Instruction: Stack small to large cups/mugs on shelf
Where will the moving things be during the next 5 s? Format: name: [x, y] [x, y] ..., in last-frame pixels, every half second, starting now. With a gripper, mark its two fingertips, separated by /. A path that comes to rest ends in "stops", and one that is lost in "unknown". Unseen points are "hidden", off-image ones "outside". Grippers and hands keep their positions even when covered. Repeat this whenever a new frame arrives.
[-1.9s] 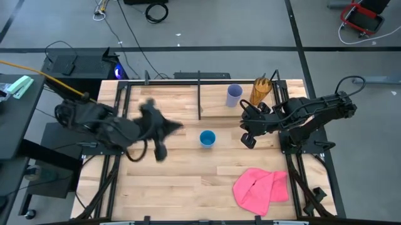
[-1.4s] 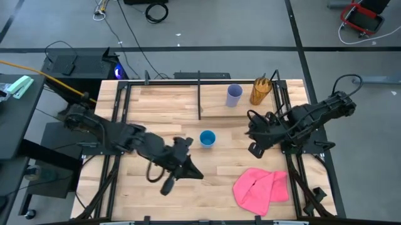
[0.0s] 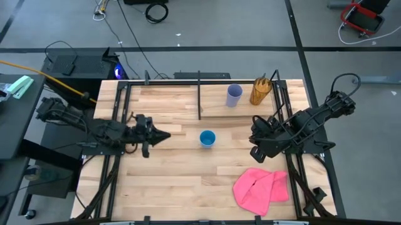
robot's left gripper: [171, 135]/[171, 135] [166, 122]/[166, 122] [161, 112]/[161, 113] [154, 106]/[154, 107] [155, 111]/[156, 112] stops
robot's right gripper: [251, 142]/[251, 142] [234, 131]/[235, 130] [225, 120]/[225, 120] [218, 115]/[218, 114] [215, 123]/[216, 123] [212, 132]/[213, 130] [211, 133]/[212, 131] [210, 134]/[211, 132] [210, 133]/[211, 131] [210, 135]/[211, 133] [212, 137]/[213, 135]

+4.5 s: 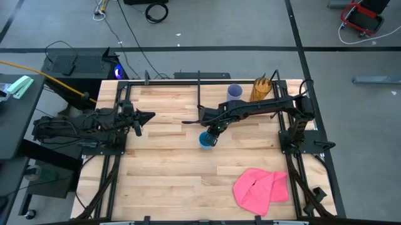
small blue cup: [207, 140] [207, 142] [207, 143] [208, 142] [212, 128] [216, 104] [219, 87] [215, 88] [214, 94] [213, 96] [212, 97]
robot's left gripper: [156, 113]/[156, 113] [155, 113]/[156, 114] [155, 113]/[156, 114] [155, 113]/[156, 114] [155, 114]/[155, 114] [156, 114]/[156, 114] [160, 113]/[161, 114] [161, 107]/[161, 107] [160, 103]/[160, 103] stops
robot's right gripper: [210, 135]/[211, 133] [212, 137]/[213, 135] [210, 137]/[210, 136] [210, 136]/[210, 136] [216, 122]/[216, 122] [222, 94]/[222, 94] [223, 80]/[223, 80] [219, 81]/[219, 81] [216, 89]/[216, 89] [216, 88]/[216, 88] [214, 91]/[214, 91]

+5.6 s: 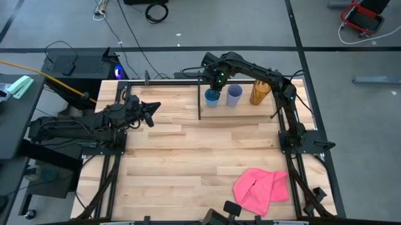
robot's left gripper: [160, 103]/[161, 103] [160, 103]/[161, 103] [160, 103]/[161, 103] [160, 103]/[160, 103] [160, 102]/[161, 103] [161, 103]/[161, 104] [164, 111]/[164, 111] [162, 126]/[161, 127] [163, 124]/[163, 125] [147, 109]/[147, 110] [137, 106]/[136, 107]
robot's right gripper: [214, 91]/[214, 90] [213, 91]/[214, 89] [214, 89]/[215, 87] [221, 78]/[222, 76] [244, 78]/[245, 76] [273, 99]/[273, 98] [256, 135]/[255, 133] [236, 165]/[235, 163] [238, 157]/[236, 156] [259, 128]/[257, 127] [281, 118]/[279, 116]

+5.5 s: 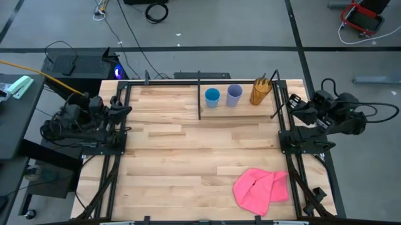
robot's left gripper: [132, 107]/[132, 108] [138, 113]/[138, 113] [142, 119]/[142, 120] [144, 121]/[144, 121] [152, 124]/[152, 125] [155, 124]/[155, 125] stops
robot's right gripper: [291, 113]/[289, 112] [288, 113]/[286, 112] [264, 127]/[263, 126] [258, 132]/[257, 131] [255, 133]/[254, 132] [254, 133]/[253, 132] [251, 136]/[251, 135] stops

